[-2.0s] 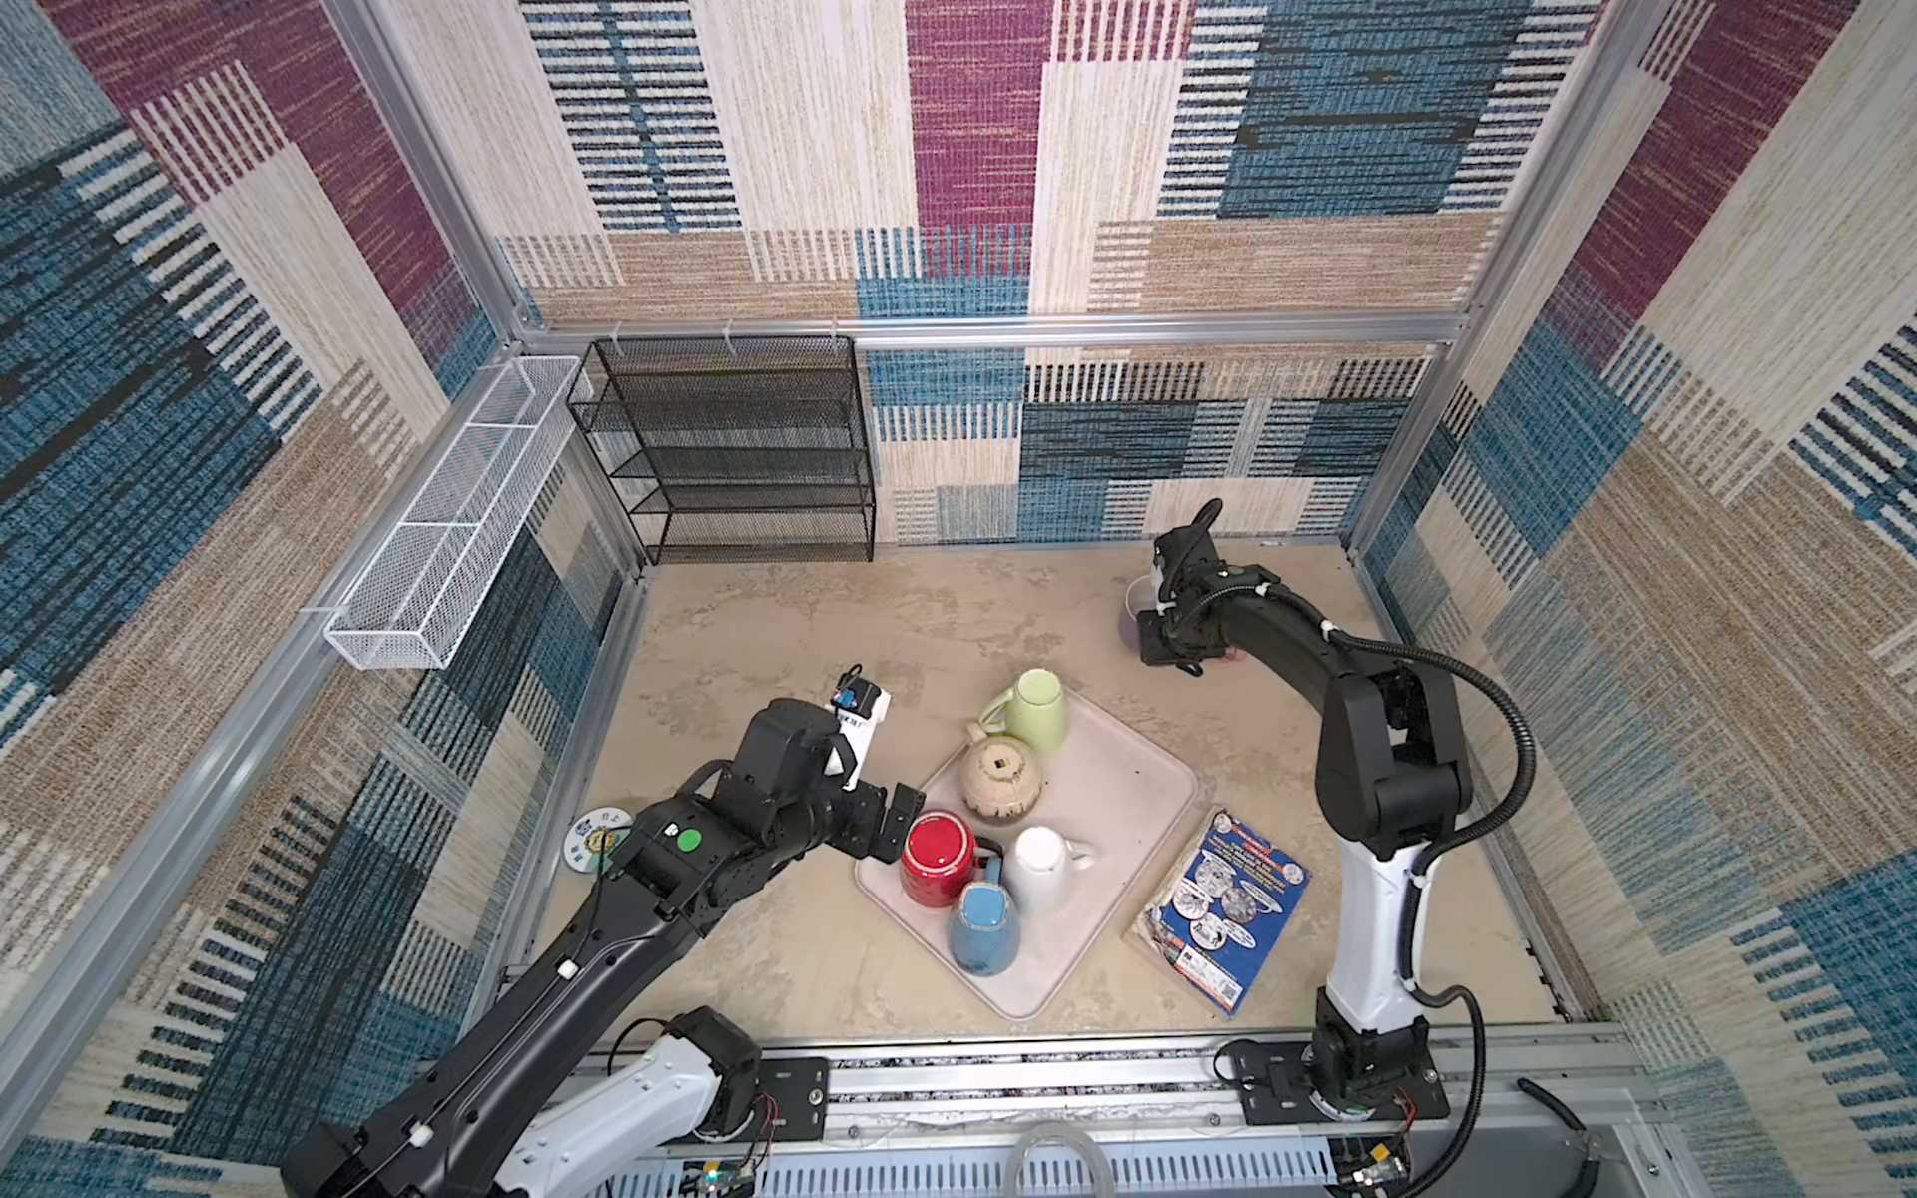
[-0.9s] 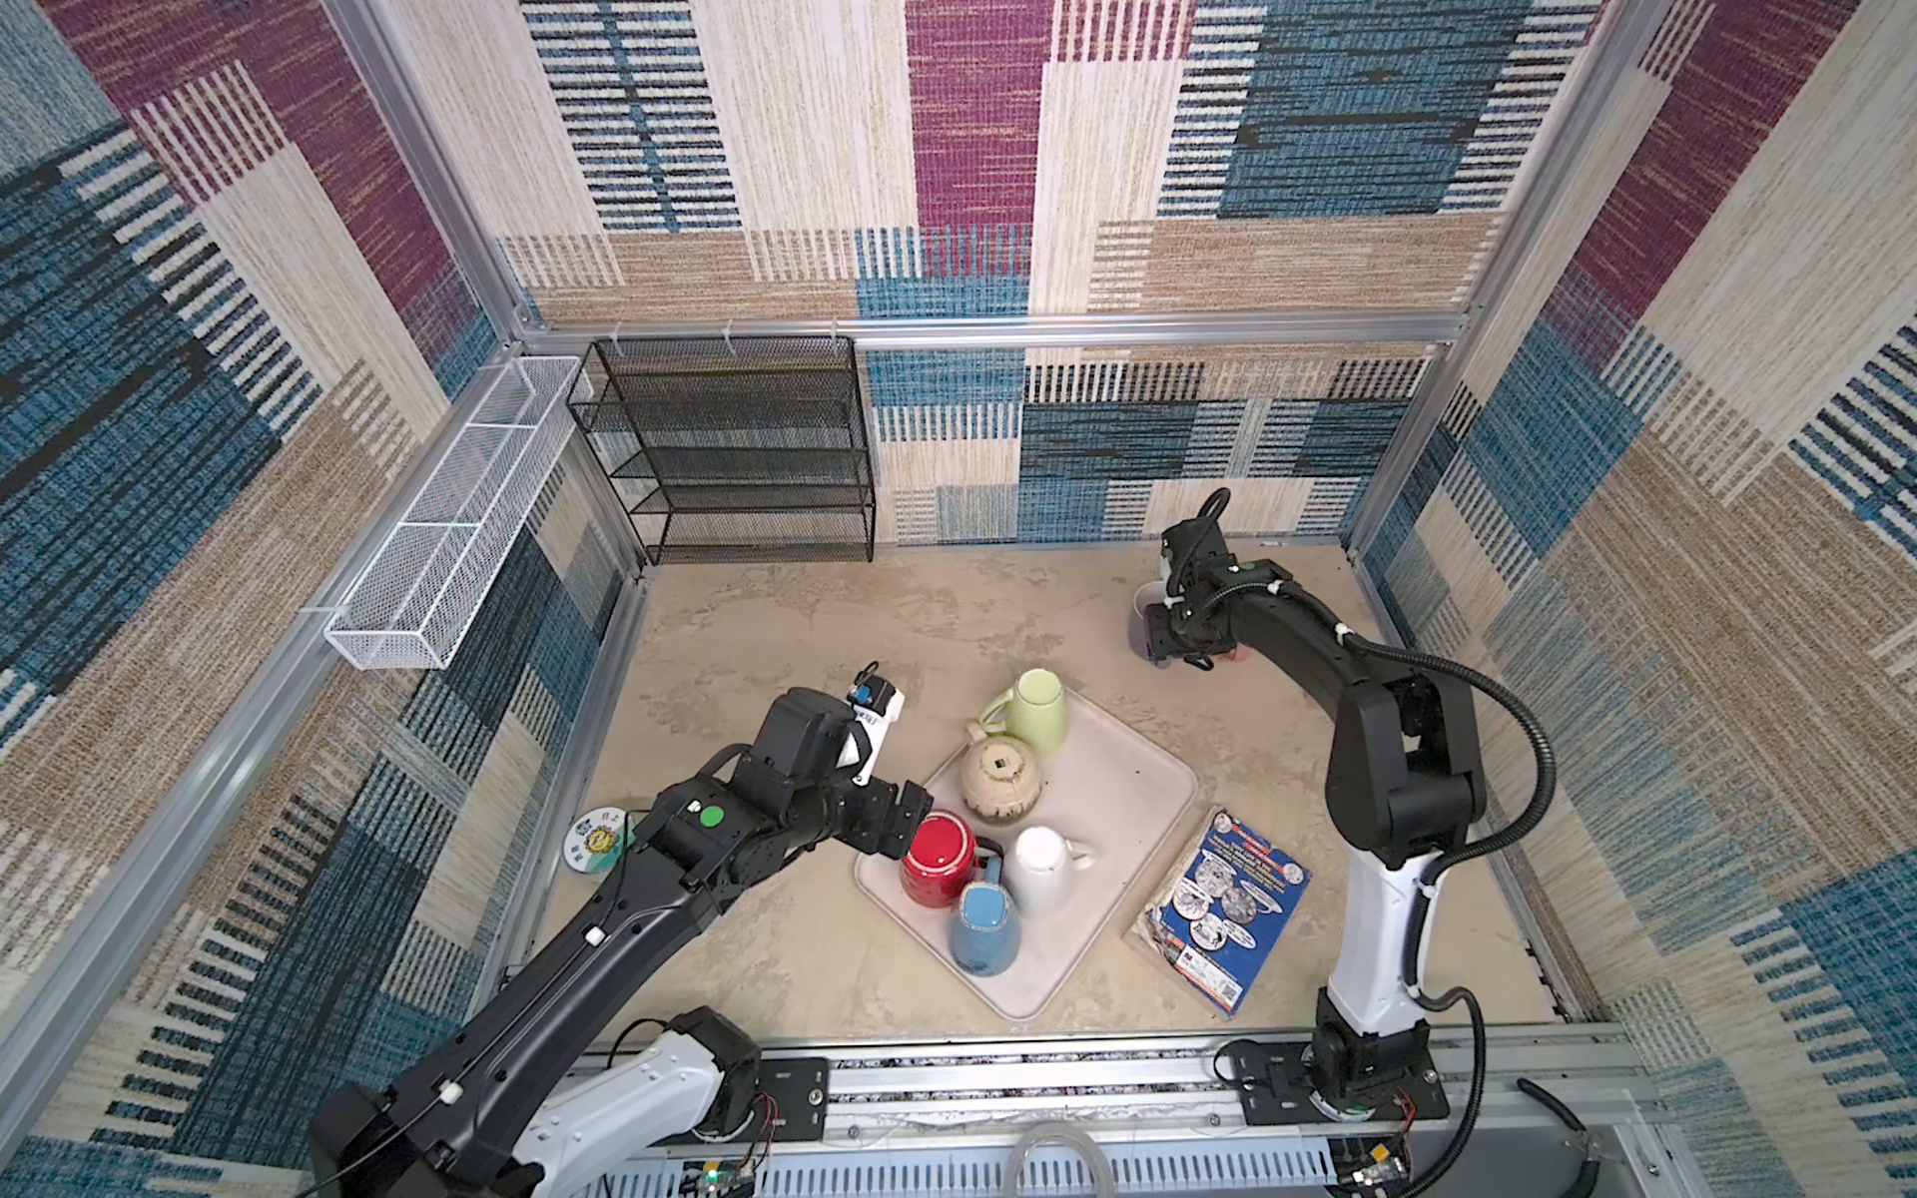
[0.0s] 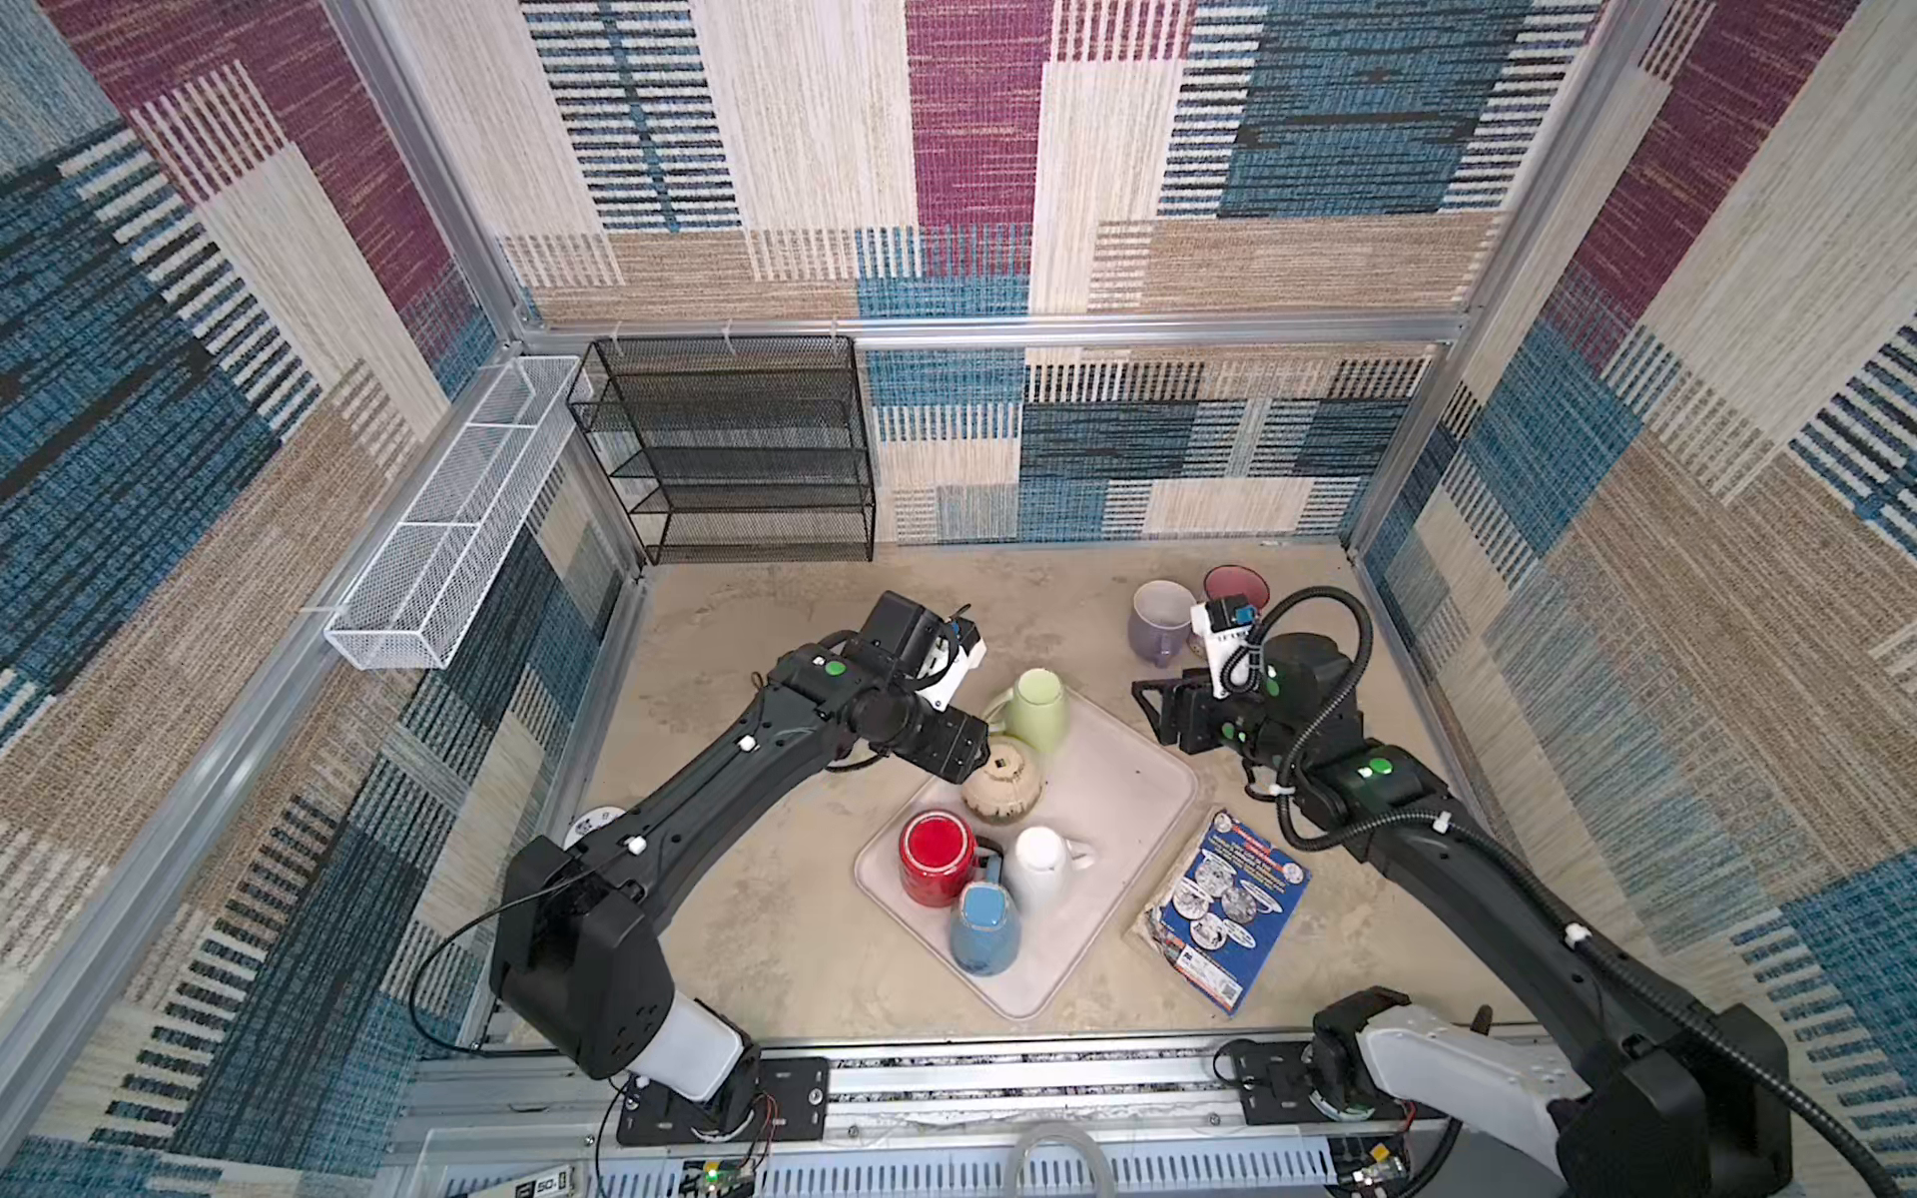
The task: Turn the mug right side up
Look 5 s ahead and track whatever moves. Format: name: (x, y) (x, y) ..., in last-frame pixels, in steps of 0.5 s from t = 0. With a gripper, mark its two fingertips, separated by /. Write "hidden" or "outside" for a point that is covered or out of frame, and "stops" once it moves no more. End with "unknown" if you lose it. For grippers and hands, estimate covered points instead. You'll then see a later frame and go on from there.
light green mug: (1033, 710) (1033, 710) (1033, 710) (1036, 710) (1051, 716) (1061, 718) (1066, 717) (1071, 716) (1076, 712) (1080, 696) (1083, 658)
robot's left gripper: (935, 734)/(986, 758) (982, 692)/(1017, 726) (985, 680)/(1006, 708) (1008, 690)/(1025, 720) (1019, 713)/(1028, 730) (1030, 721)/(1039, 738) (1035, 714)/(1045, 731) (1039, 714)/(1044, 723) (1040, 717)/(1045, 725) (1040, 702)/(1045, 711) (1043, 670)/(1049, 677)
robot's right gripper: (1134, 688)/(1182, 677) (1131, 718)/(1168, 702) (1141, 720)/(1175, 700) (1142, 717)/(1178, 700) (1144, 717)/(1180, 700) (1150, 715)/(1187, 698) (1153, 714)/(1190, 696) (1153, 714)/(1190, 696) (1160, 709)/(1198, 692) (1163, 708)/(1200, 691) (1144, 758)/(1171, 731)

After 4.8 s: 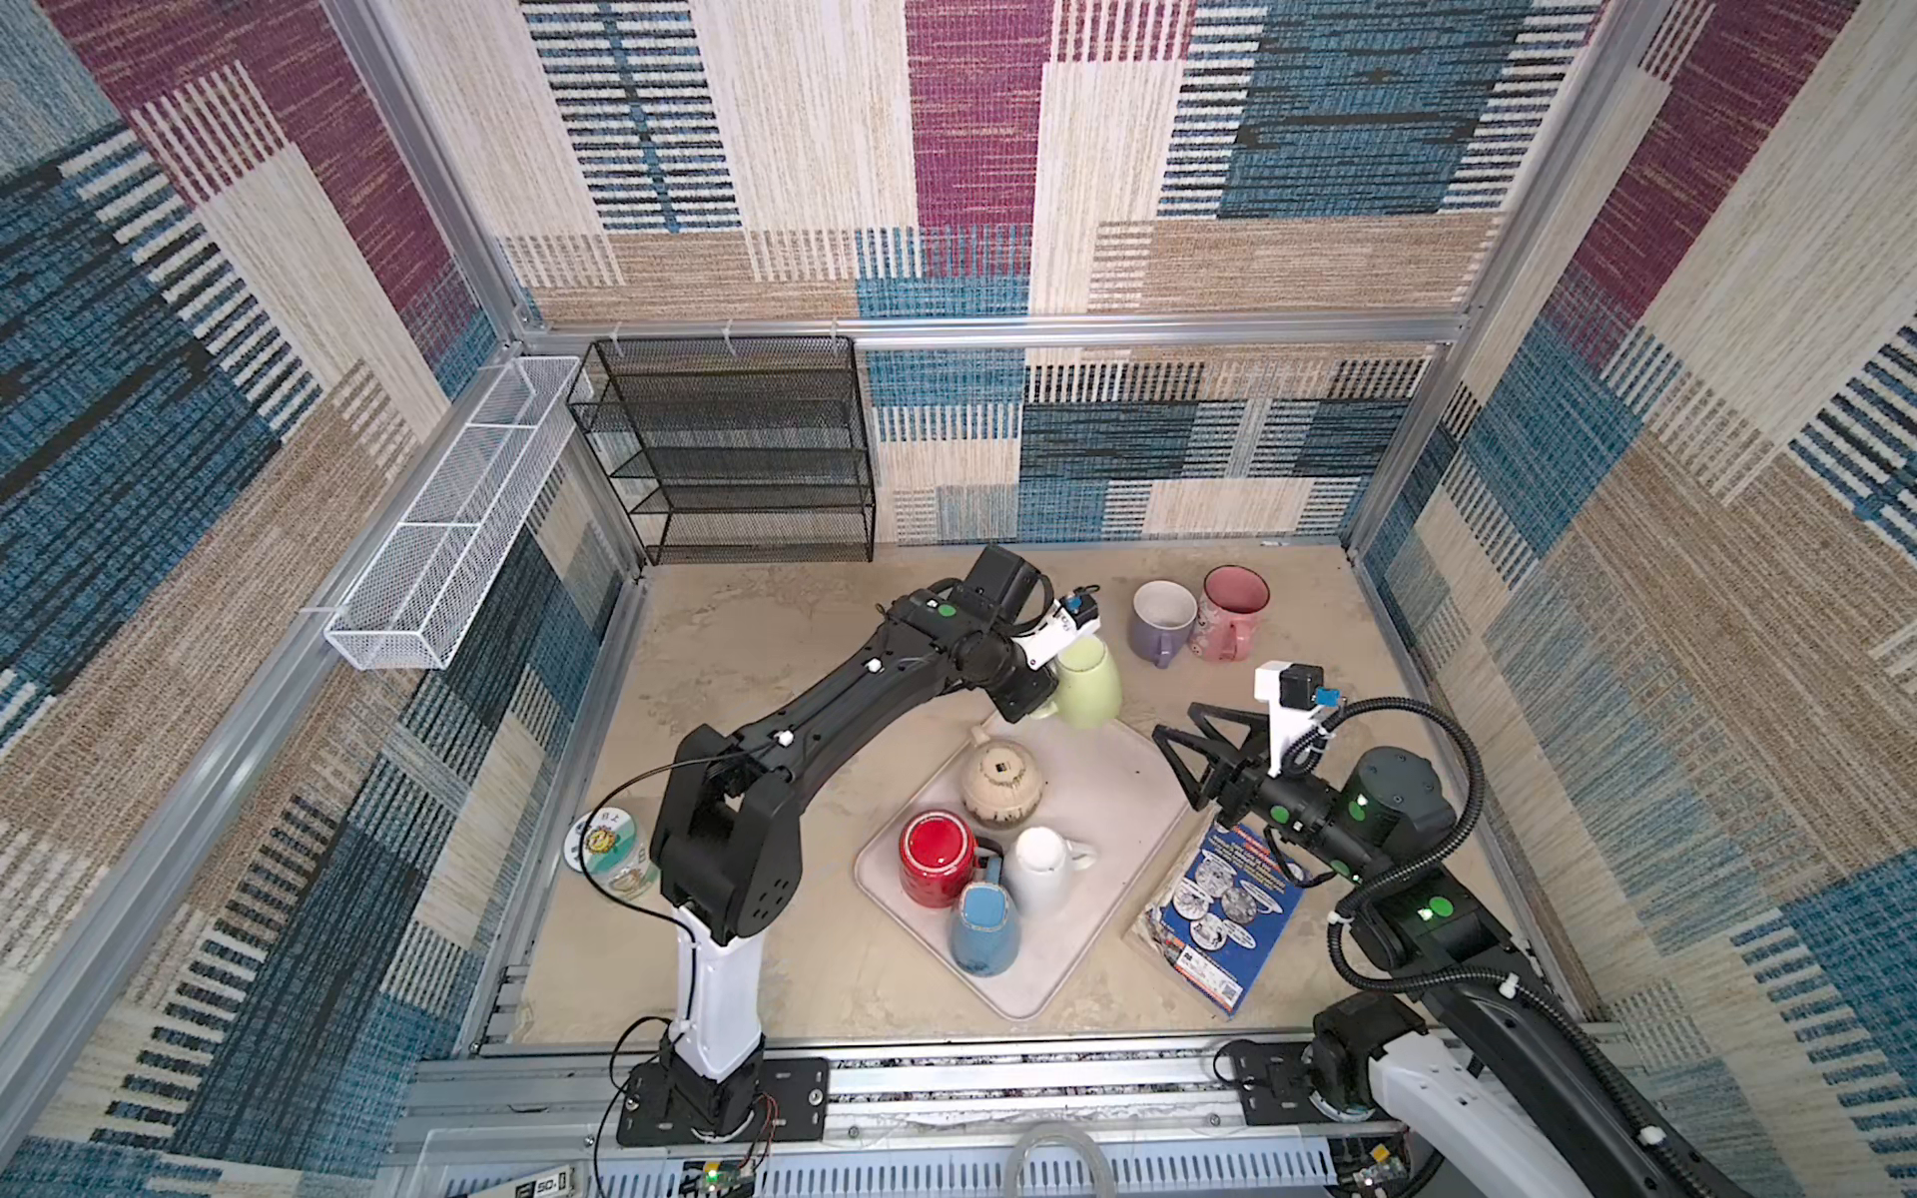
light green mug: (1081, 680) (1084, 632) (1076, 599) (1076, 578) (1080, 567) (1081, 561) (1081, 562) (1081, 561) (1084, 562) (1090, 566) (1082, 579)
robot's left gripper: (1042, 685)/(1049, 693) (1042, 650)/(1050, 657) (1037, 626)/(1044, 632) (1043, 614)/(1048, 618) (1048, 605)/(1053, 609) (1054, 601)/(1058, 605) (1058, 606)/(1062, 611) (1062, 607)/(1064, 610) (1065, 607)/(1068, 611) (1039, 615)/(1057, 634) (940, 640)/(998, 676)
robot's right gripper: (1155, 731)/(1188, 710) (1134, 786)/(1151, 756) (1128, 756)/(1134, 721) (1119, 709)/(1118, 670) (1099, 673)/(1094, 636) (1083, 641)/(1079, 614) (1077, 630)/(1074, 614) (1075, 618)/(1074, 611) (1073, 615)/(1072, 609) (1082, 623)/(1082, 617) (1084, 633)/(1088, 628)

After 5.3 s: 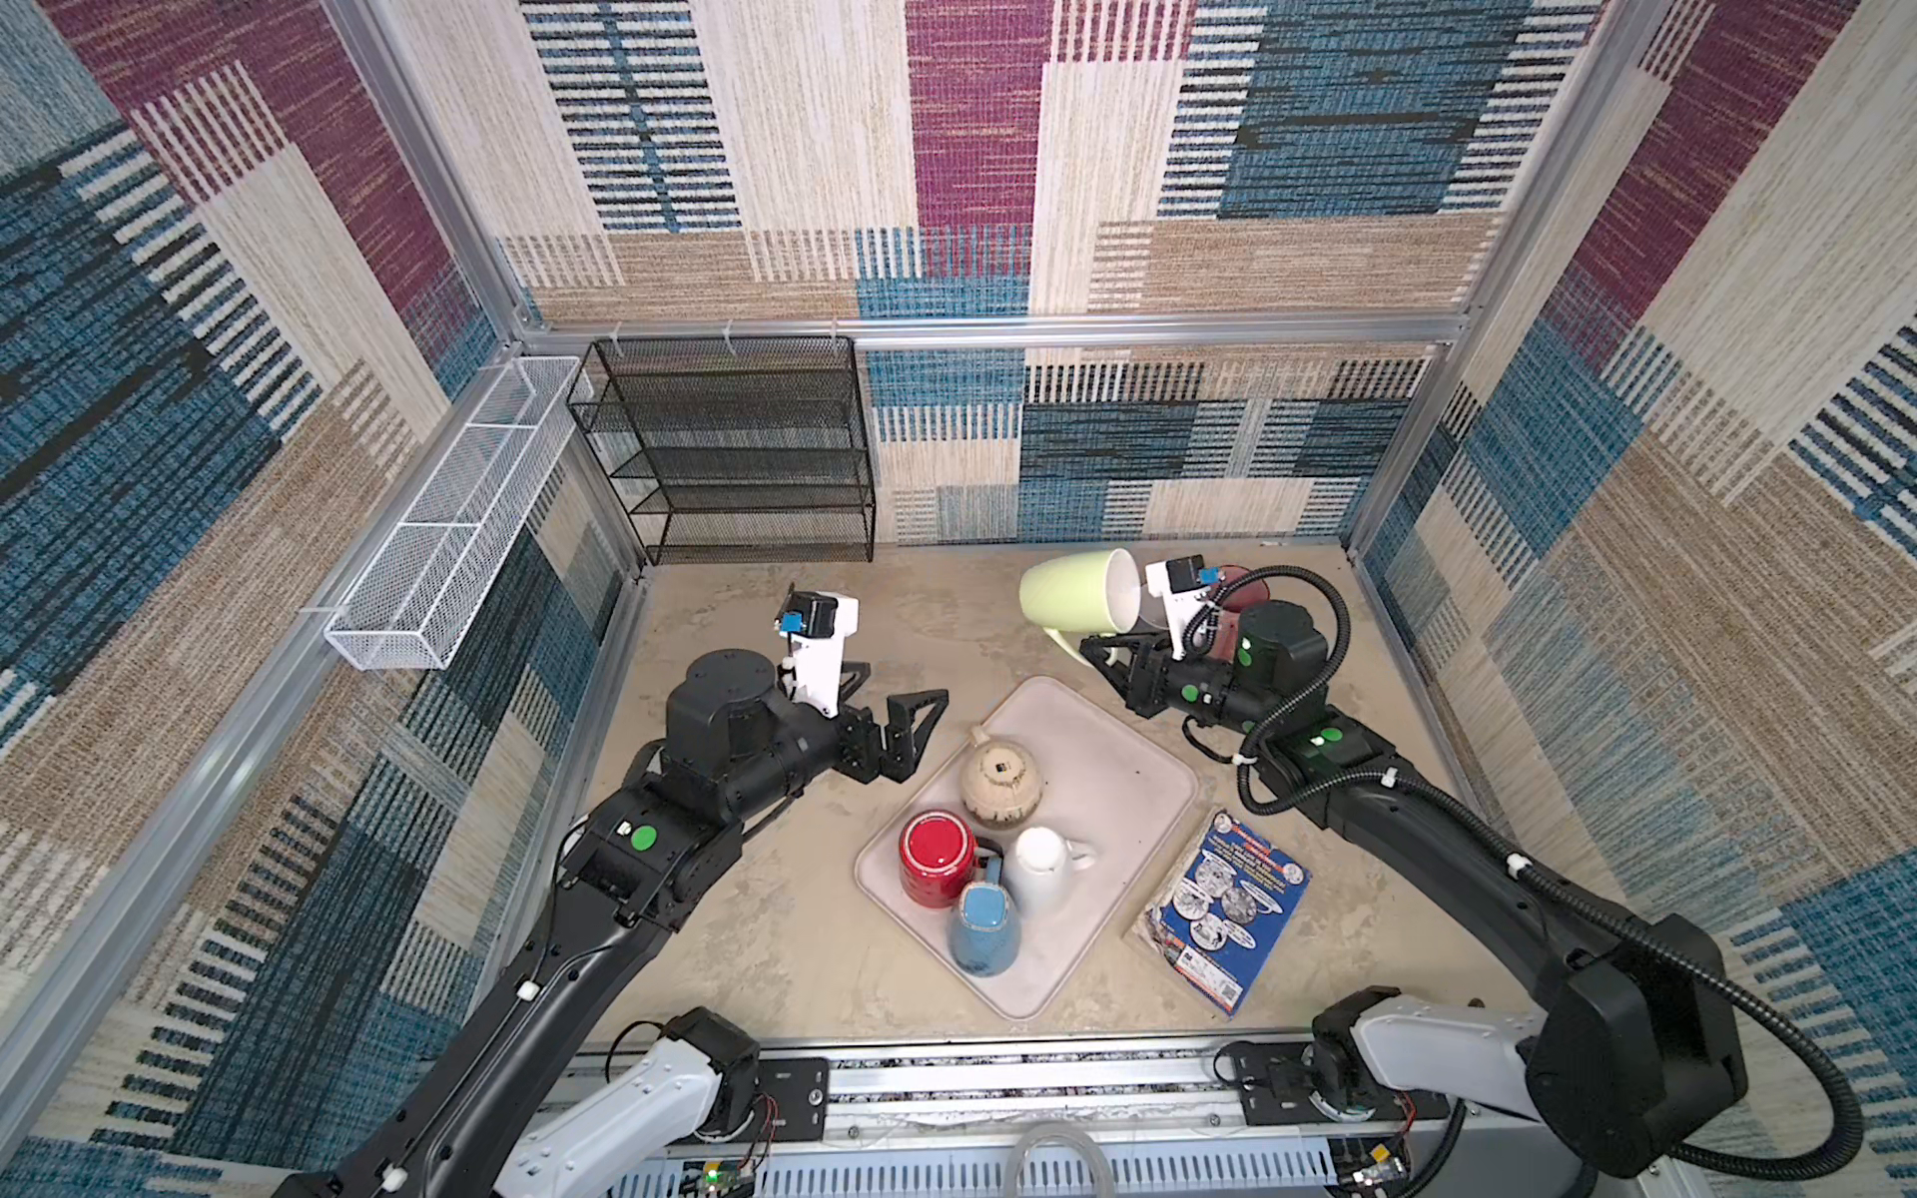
robot's left gripper: (869, 669)/(944, 695) (794, 713)/(883, 721) (781, 745)/(869, 755) (775, 761)/(864, 771) (786, 763)/(873, 773) (790, 768)/(877, 780) (792, 769)/(878, 781) (803, 770)/(884, 783) (840, 771)/(902, 782) (889, 802)/(923, 812) (926, 801)/(952, 811)
robot's right gripper: (1082, 644)/(1088, 642) (1074, 643)/(1083, 641) (1077, 636)/(1087, 634) (1086, 630)/(1096, 628) (1108, 642)/(1117, 640) (1109, 643)/(1119, 641) (1095, 644)/(1124, 638) (1095, 642)/(1132, 634) (1100, 653)/(1142, 646) (1089, 715)/(1127, 708) (1080, 733)/(1116, 728)

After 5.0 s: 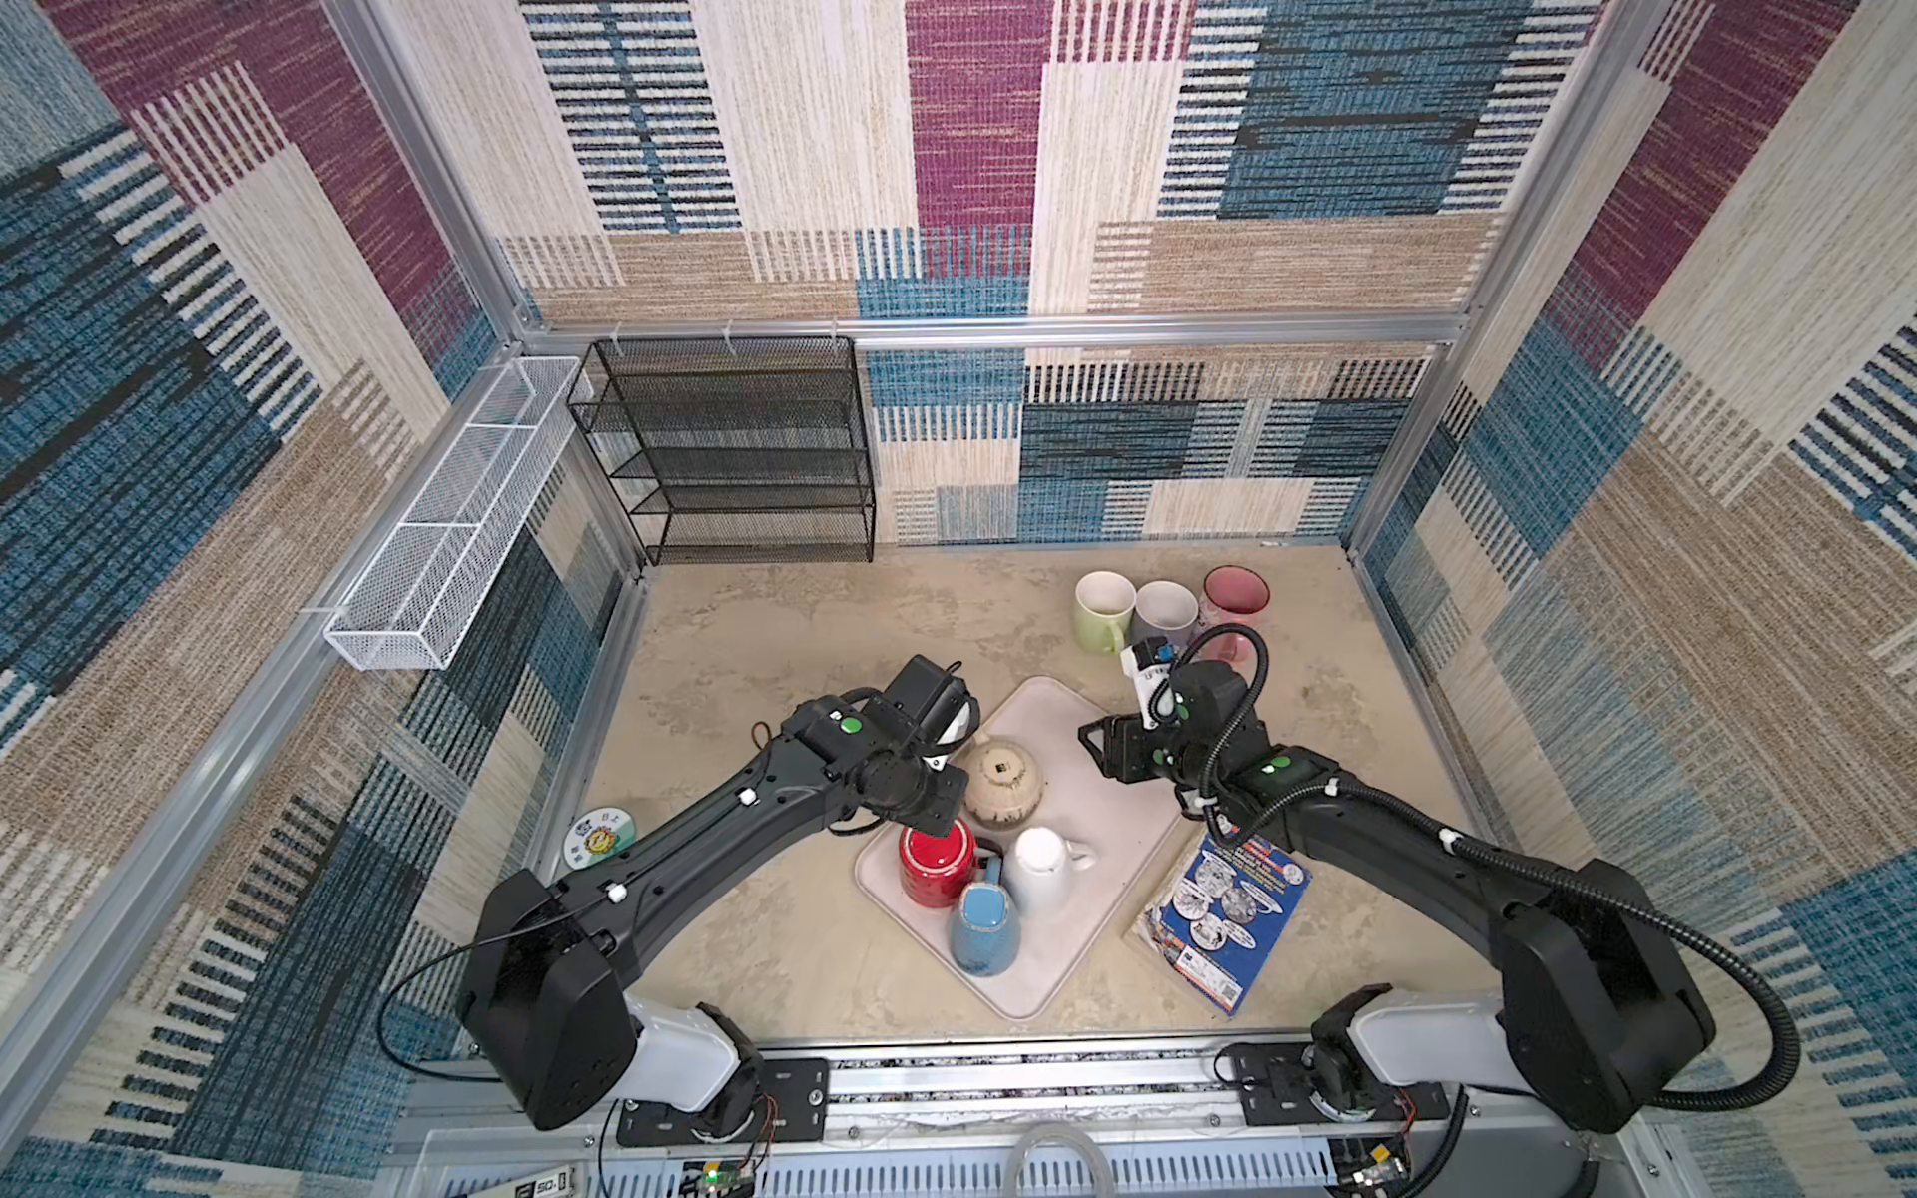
round beige mug: (1000, 779) (1000, 779) (1009, 764) (1016, 755) (1018, 752) (1019, 752) (1021, 754) (1021, 745) (1035, 727) stops
robot's left gripper: (926, 801)/(952, 811) (977, 801)/(998, 810) (1023, 789)/(1042, 797) (1076, 742)/(1094, 749) (1020, 669)/(1038, 673) (966, 696)/(980, 698) (963, 725)/(974, 726) (973, 746)/(984, 747) (990, 736)/(1003, 738) (987, 724)/(1019, 739) (991, 737)/(1019, 752)
robot's right gripper: (1080, 733)/(1116, 728) (1089, 733)/(1126, 730) (1106, 732)/(1145, 730) (1121, 736)/(1163, 735) (1120, 743)/(1161, 742) (1057, 779)/(1092, 771) (1030, 771)/(1062, 766) (1031, 737)/(1065, 733) (1058, 714)/(1094, 711) (1085, 728)/(1124, 724) (1096, 754)/(1134, 748)

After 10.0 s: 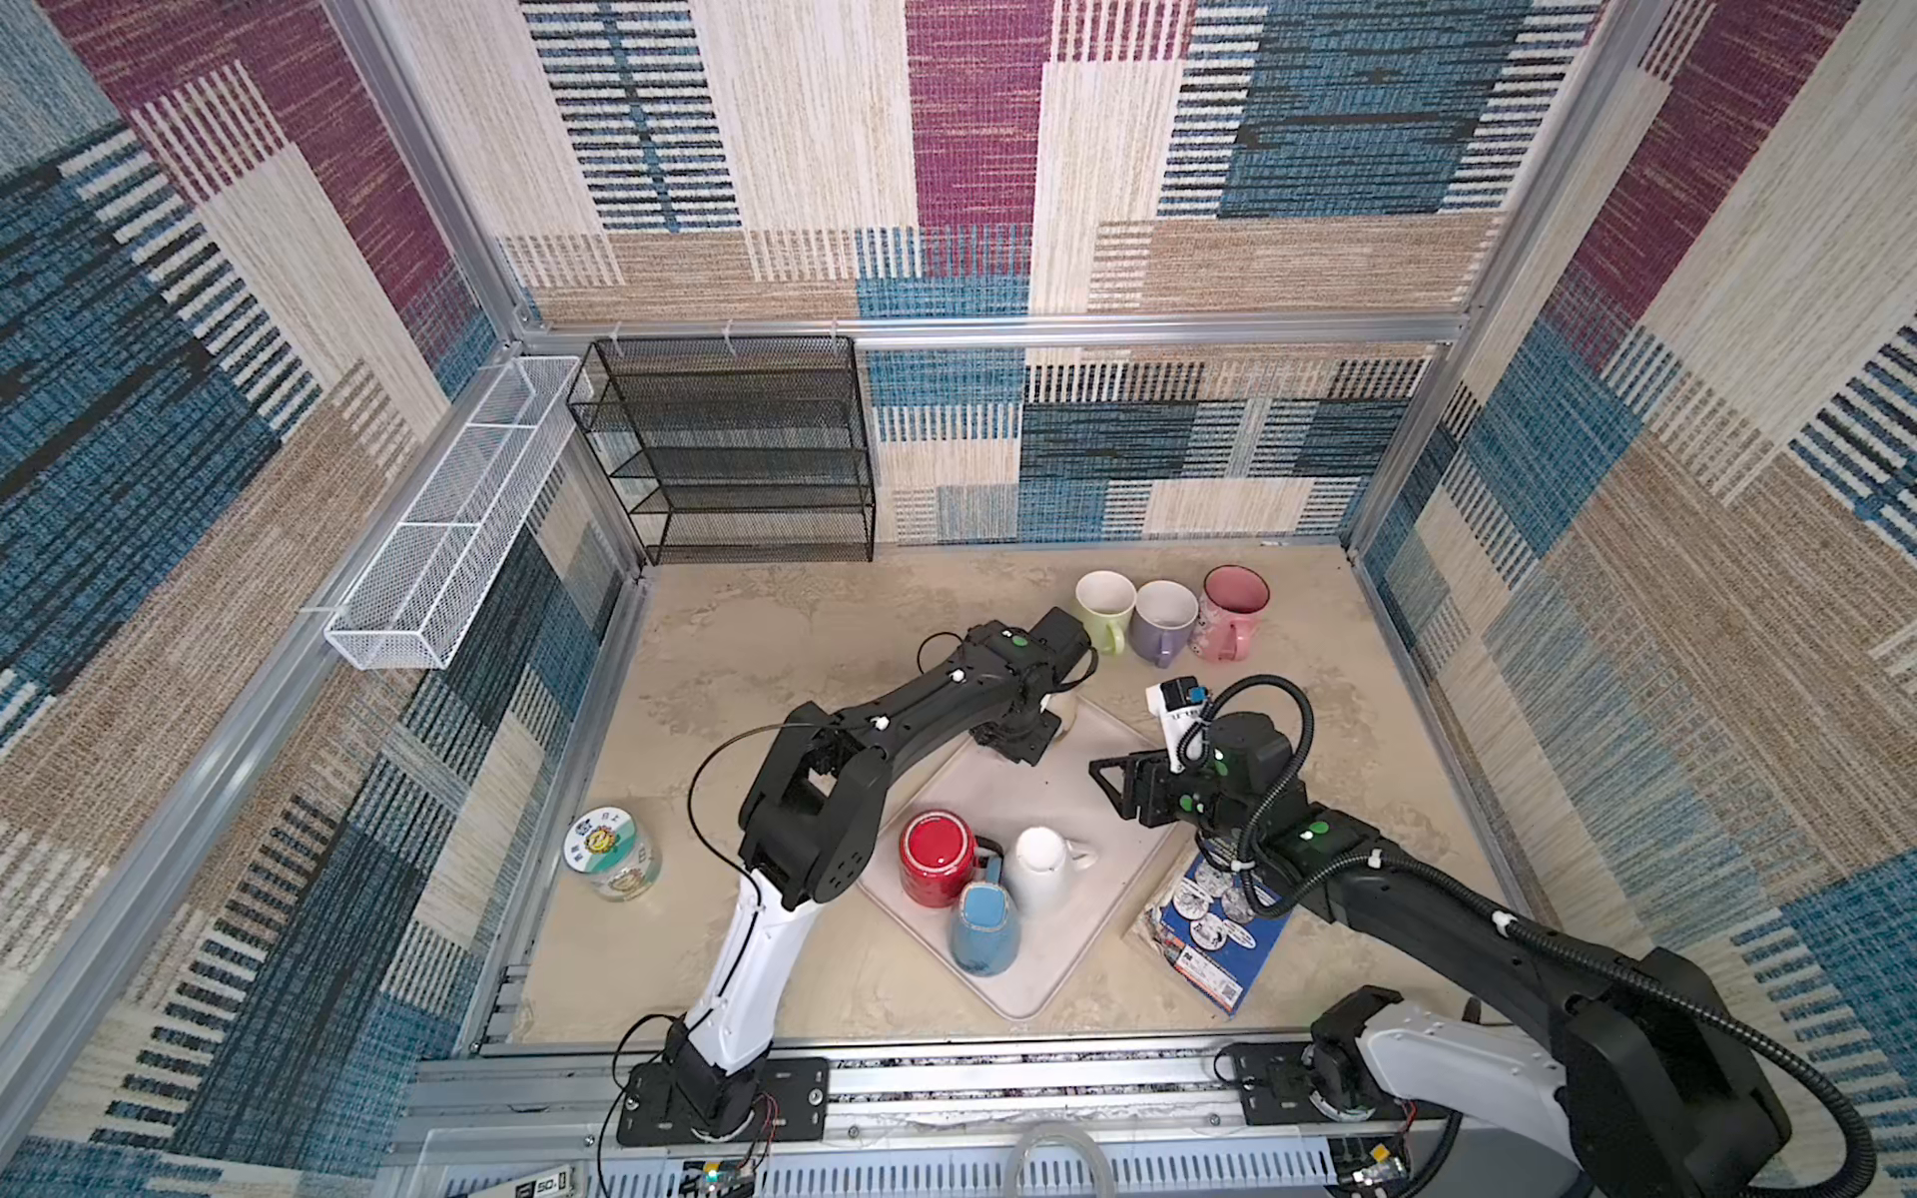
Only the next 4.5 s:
round beige mug: (1036, 710) (1042, 686) (1042, 665) (1055, 645) (1067, 625) (1075, 615) stops
robot's left gripper: (1002, 740)/(1014, 747) (1010, 718)/(1023, 724) (1017, 713)/(1030, 715) (1040, 690)/(1051, 689) (1051, 675)/(1060, 673) (1058, 666)/(1066, 664) stops
robot's right gripper: (1092, 767)/(1130, 760) (1087, 771)/(1120, 765) (1088, 767)/(1109, 763) (1077, 752)/(1087, 749) (1077, 719)/(1080, 719) (1072, 692)/(1073, 694) (1068, 675)/(1069, 678) (1061, 662)/(1061, 666) stops

